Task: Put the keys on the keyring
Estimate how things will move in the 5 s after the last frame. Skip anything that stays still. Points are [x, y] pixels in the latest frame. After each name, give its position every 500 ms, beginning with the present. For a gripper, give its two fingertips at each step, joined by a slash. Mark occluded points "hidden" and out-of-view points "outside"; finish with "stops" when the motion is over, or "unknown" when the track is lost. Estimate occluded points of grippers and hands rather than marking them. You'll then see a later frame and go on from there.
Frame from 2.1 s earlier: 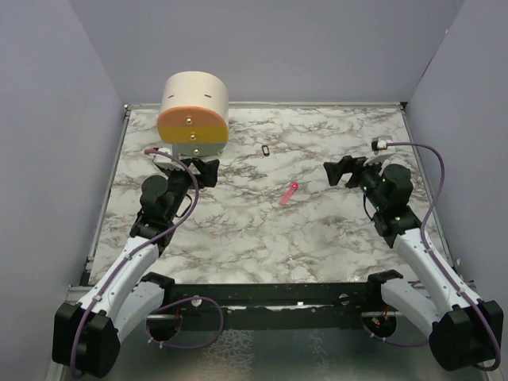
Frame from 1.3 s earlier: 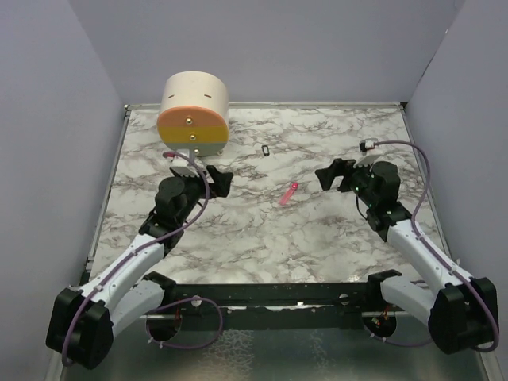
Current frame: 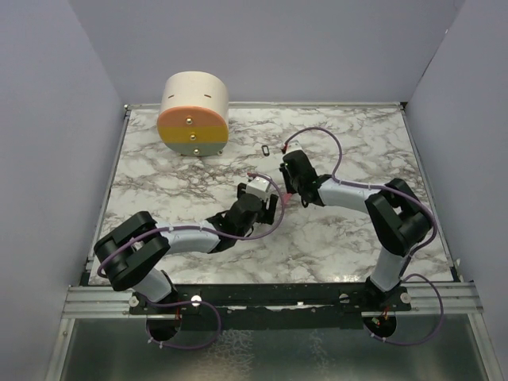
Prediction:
pink strap with keyring: [290, 193] [290, 193] [290, 193] [290, 193] [290, 193] [290, 193] [290, 193] [290, 193] [291, 194] [289, 185] [285, 184]
robot's left gripper: [256, 198]/[275, 205] [257, 197]/[276, 204] [257, 197]/[276, 204] [253, 196]/[272, 203] [248, 196]/[268, 202] [246, 195]/[266, 201] [246, 195]/[266, 202] [245, 196]/[265, 202] [246, 195]/[266, 201] [247, 189]/[270, 199] [244, 182]/[268, 193]
robot's right gripper: [287, 183]/[292, 181] [289, 184]/[291, 183] [292, 182]/[293, 182] [292, 176]/[293, 176] [285, 179]/[293, 177] [287, 188]/[293, 186] [288, 185]/[293, 184] [290, 183]/[292, 183] [293, 174]/[294, 174] [284, 172]/[285, 171] [278, 175]/[279, 174]

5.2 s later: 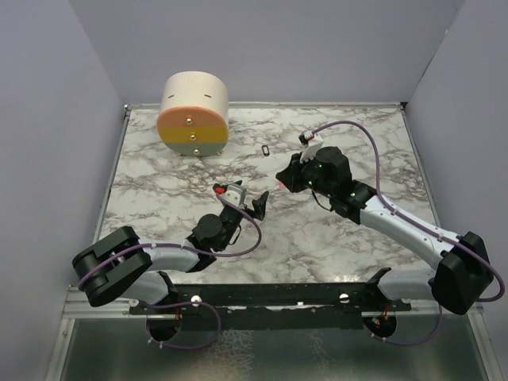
pink strap with keyring: [283, 183] [280, 193] [277, 194] [280, 188] [291, 181] [299, 176] [298, 175] [296, 178] stops
robot's left gripper: [244, 181]/[268, 191] [244, 181]/[267, 191] [248, 182]/[269, 193] [255, 186]/[273, 197] [258, 183]/[277, 195] [266, 180]/[285, 192] [275, 175]/[293, 188] [287, 174]/[299, 183] [292, 172]/[300, 178] [293, 169]/[301, 174] [296, 168]/[301, 171]
robot's right gripper: [277, 176]/[278, 175] [273, 178]/[274, 178] [272, 182]/[273, 182] [276, 177]/[277, 176] [284, 172]/[285, 171] [293, 166]/[294, 166] [292, 159]/[293, 159] [291, 166]/[293, 166] stops

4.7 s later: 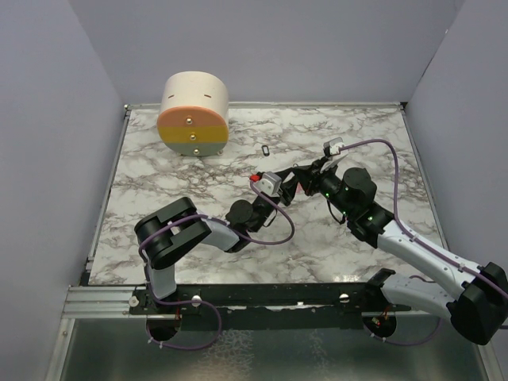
pink strap with keyring: [298, 179] [298, 179] [297, 178] [291, 179] [260, 183] [236, 193] [232, 196] stops
robot's left gripper: [294, 168]/[301, 173] [297, 169]/[301, 171] [298, 168]/[299, 168] [290, 168]/[291, 169] [259, 173]/[260, 174] [232, 183]/[233, 183] [229, 186]/[230, 186] stops
robot's right gripper: [292, 168]/[294, 168] [293, 168]/[295, 167] [294, 167]/[295, 166] [298, 166]/[302, 165] [283, 165]/[299, 160] [252, 148]/[268, 142] [254, 148]/[269, 142] [256, 149]/[271, 145] [258, 152]/[271, 149] [264, 151]/[269, 150] [268, 157]/[273, 156]

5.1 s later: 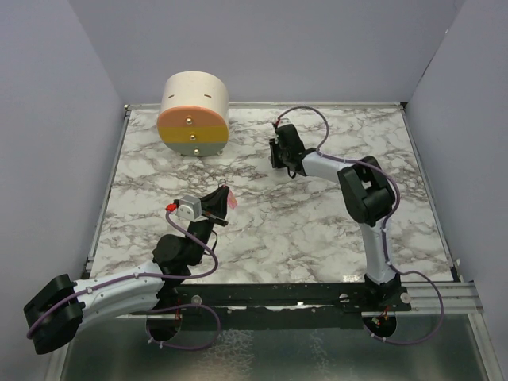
pink strap with keyring: [230, 197] [232, 197] [233, 199] [234, 200] [234, 200] [233, 199] [233, 199] [233, 199] [233, 198] [236, 199] [244, 199]
small black key clip: hidden hidden [297, 214] [297, 214] [297, 214] [297, 214] [297, 214] [297, 214] [297, 213] [297, 207] [295, 192]
robot's left gripper: [227, 186]/[228, 186] [228, 186]/[229, 187] [230, 188]/[231, 188] [232, 189]/[233, 190] [232, 189]/[233, 189] [230, 188]/[231, 188] [230, 188]/[231, 188] [229, 188]/[230, 188] [229, 188]/[230, 188] [229, 188]/[230, 189] [243, 187]/[243, 188]
robot's right gripper: [272, 163]/[277, 162] [289, 198]/[296, 197] [291, 197]/[302, 195] [292, 207]/[300, 204] [292, 210]/[299, 207] [291, 208]/[297, 205] [292, 206]/[297, 204] [293, 205]/[297, 203] [295, 205]/[296, 204] [298, 198]/[299, 198] [297, 188]/[298, 187]

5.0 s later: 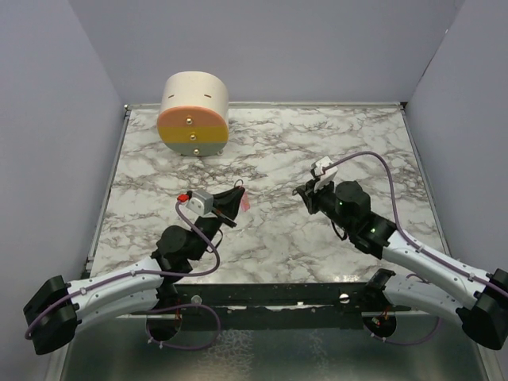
pink strap with keyring: [244, 199] [257, 202] [265, 204] [270, 206] [275, 208] stops
small black key clip: [295, 192] [291, 195] [290, 197] [290, 200] stops
robot's left gripper: [243, 187]/[244, 188] [259, 190]/[260, 191] [270, 192]/[271, 192] [278, 195]/[279, 196] [282, 196]/[283, 197] [284, 198]/[285, 199] stops
robot's right gripper: [297, 188]/[298, 187] [292, 190]/[293, 189] [292, 194]/[293, 193] [292, 196]/[293, 195] stops

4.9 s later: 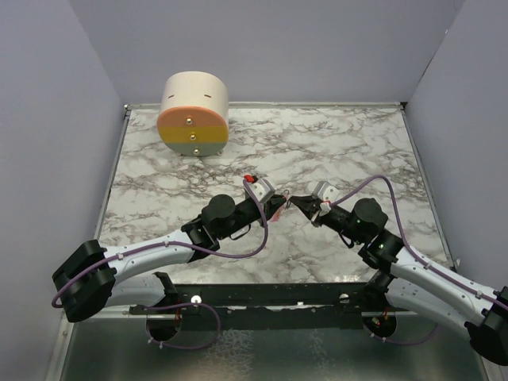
pink strap with keyring: [278, 210] [278, 211] [278, 212] [278, 214] [279, 214] [279, 214] [280, 214] [293, 203] [292, 201] [285, 196] [280, 200]
robot's left gripper: [286, 199]/[287, 199] [286, 200]/[287, 200] [286, 200]/[286, 201] [286, 203]/[286, 204] [286, 202]/[287, 203] [286, 203]/[286, 203] [287, 202]/[287, 203] [279, 196]/[287, 206] [275, 192]/[285, 203] [261, 189]/[272, 199] [258, 187]/[270, 196]
robot's right gripper: [290, 198]/[291, 197] [291, 197]/[292, 196] [292, 196]/[293, 195] [293, 196]/[294, 194] [295, 195]/[296, 194] [296, 196]/[296, 195] [296, 197]/[297, 195] [297, 196]/[298, 194] [296, 195]/[297, 193] [291, 188]/[292, 187] [287, 187]/[288, 186]

